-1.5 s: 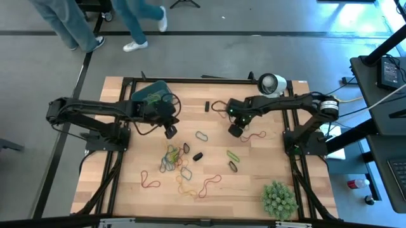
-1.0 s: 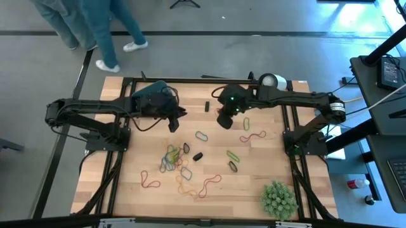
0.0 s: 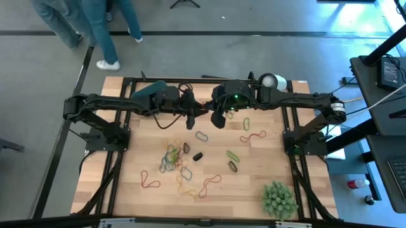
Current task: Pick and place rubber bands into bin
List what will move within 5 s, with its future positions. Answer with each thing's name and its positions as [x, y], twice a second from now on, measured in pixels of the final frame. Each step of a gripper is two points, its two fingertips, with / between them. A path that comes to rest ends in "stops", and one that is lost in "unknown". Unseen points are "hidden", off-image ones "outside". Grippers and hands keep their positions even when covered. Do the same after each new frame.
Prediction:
red rubber band: [204, 107] hidden hidden hidden [154, 100] stops
robot's left gripper: [207, 109]/[208, 112] [192, 100]/[192, 100] [158, 86]/[158, 86] [157, 99]/[158, 100] [155, 97]/[160, 98] [161, 98]/[165, 100] [175, 122]/[175, 122] [174, 136]/[174, 136] [170, 138]/[170, 138] [171, 136]/[171, 137] [181, 137]/[183, 142]
robot's right gripper: [204, 107]/[204, 107] [207, 109]/[208, 106] [208, 111]/[210, 106] [208, 108]/[212, 104] [213, 112]/[216, 107] [229, 125]/[229, 125] [232, 126]/[232, 126] [225, 129]/[225, 129] [207, 139]/[207, 139] [212, 143]/[213, 141] [230, 142]/[230, 141]

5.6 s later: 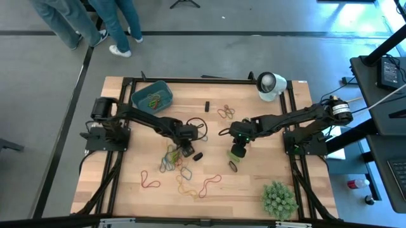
robot's left gripper: [187, 143]/[188, 146] [184, 131]/[184, 131] [167, 104]/[167, 104] [155, 102]/[155, 102] [151, 96]/[151, 96] [152, 101]/[153, 102] [151, 98]/[154, 102] [153, 90]/[156, 93] [167, 115]/[167, 115] [170, 145]/[170, 145] [166, 157]/[166, 157]
robot's right gripper: [233, 143]/[234, 141] [233, 143]/[233, 141] [222, 135]/[223, 134] [221, 135]/[222, 134] [221, 135]/[222, 134] [221, 135]/[222, 134] [221, 135]/[222, 134] [221, 135]/[222, 134] [221, 135]/[222, 134] [221, 135]/[222, 133] [228, 132]/[228, 132]

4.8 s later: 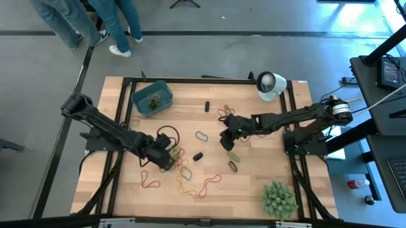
green rubber band: hidden hidden hidden hidden [225, 114] [219, 120] [219, 127] hidden hidden hidden [155, 100]
robot's left gripper: [167, 154]/[167, 154] [165, 157]/[165, 157] [167, 151]/[167, 152] [174, 143]/[175, 145] [202, 123]/[205, 129] [214, 120]/[216, 126] [217, 124]/[218, 128] [214, 120]/[214, 120] [173, 99]/[173, 99] [160, 93]/[160, 93] [162, 91]/[165, 93]
robot's right gripper: [220, 135]/[221, 134] [243, 123]/[244, 123] [248, 125]/[250, 124] [247, 128]/[247, 128] [226, 113]/[226, 113] [220, 120]/[220, 120] [221, 127]/[221, 127] [223, 130]/[224, 127] [224, 129]/[226, 125] [223, 110]/[227, 107] [223, 106]/[227, 103]

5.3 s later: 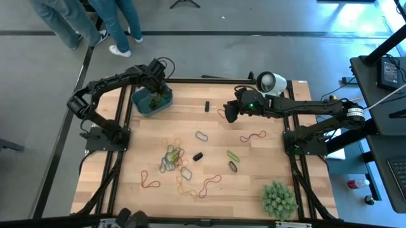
yellow rubber band: [176, 148] [176, 148] [176, 148] [176, 148] [175, 148] [172, 144] hidden [152, 103] [154, 103] hidden hidden
robot's left gripper: [161, 91]/[164, 93] [175, 105]/[175, 105] [178, 131]/[179, 131] [178, 144]/[181, 145] [178, 143]/[180, 145] [183, 137]/[183, 137] [175, 108]/[175, 108] [158, 91]/[158, 91] [155, 94]/[155, 94] [155, 100]/[157, 101] [153, 89]/[157, 91]
robot's right gripper: [223, 106]/[227, 103] [224, 122]/[227, 118] [232, 140]/[234, 136] [237, 146]/[239, 141] [236, 146]/[237, 141] [235, 145]/[236, 140] [232, 139]/[233, 134] [228, 127]/[231, 124] [227, 120]/[230, 118] stops

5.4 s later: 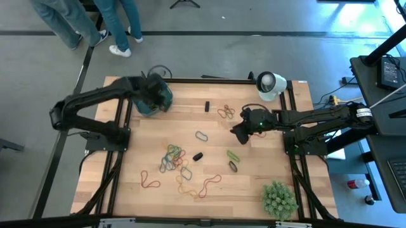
red rubber band: [149, 181] [149, 181] [149, 181] [149, 181] [149, 181] [149, 181] hidden hidden [154, 103] stops
robot's left gripper: [160, 101]/[164, 103] [166, 133]/[169, 134] [151, 162]/[156, 163] [144, 177]/[148, 177] [145, 176]/[146, 176] [146, 166]/[146, 166] [150, 127]/[150, 127] [148, 90]/[148, 90] [153, 98]/[153, 98] [155, 98]/[158, 101] [160, 91]/[164, 93]
robot's right gripper: [230, 132]/[233, 128] [234, 139]/[234, 137] [237, 140]/[238, 138] [238, 140]/[238, 138] [236, 140]/[236, 138] [234, 139]/[235, 137] [231, 133]/[232, 131] [230, 125]/[231, 124] [231, 118]/[233, 117] [231, 118]/[233, 117] [239, 128]/[241, 127]

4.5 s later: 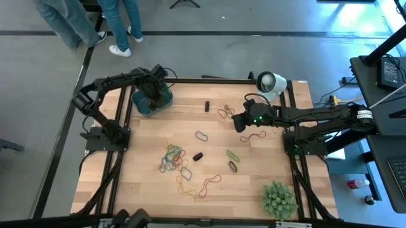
red rubber band: [252, 136] [252, 136] [252, 136] [252, 136] [251, 135] [248, 134] [241, 133] [202, 125] [189, 115] stops
robot's left gripper: [155, 98]/[158, 101] [160, 91]/[164, 93] [176, 131]/[176, 131] [178, 152]/[178, 152] [169, 152]/[169, 152] [164, 146]/[164, 146] [165, 140]/[165, 140] [170, 128]/[172, 133] [176, 112]/[179, 120] [188, 115]/[190, 122] [190, 117]/[190, 117]
robot's right gripper: [231, 118]/[233, 117] [239, 128]/[241, 127] [254, 137]/[255, 135] [255, 140]/[257, 134] [245, 136]/[247, 131] [242, 138]/[244, 134] [234, 135]/[234, 135] [208, 118]/[208, 118] [190, 109]/[190, 109] stops

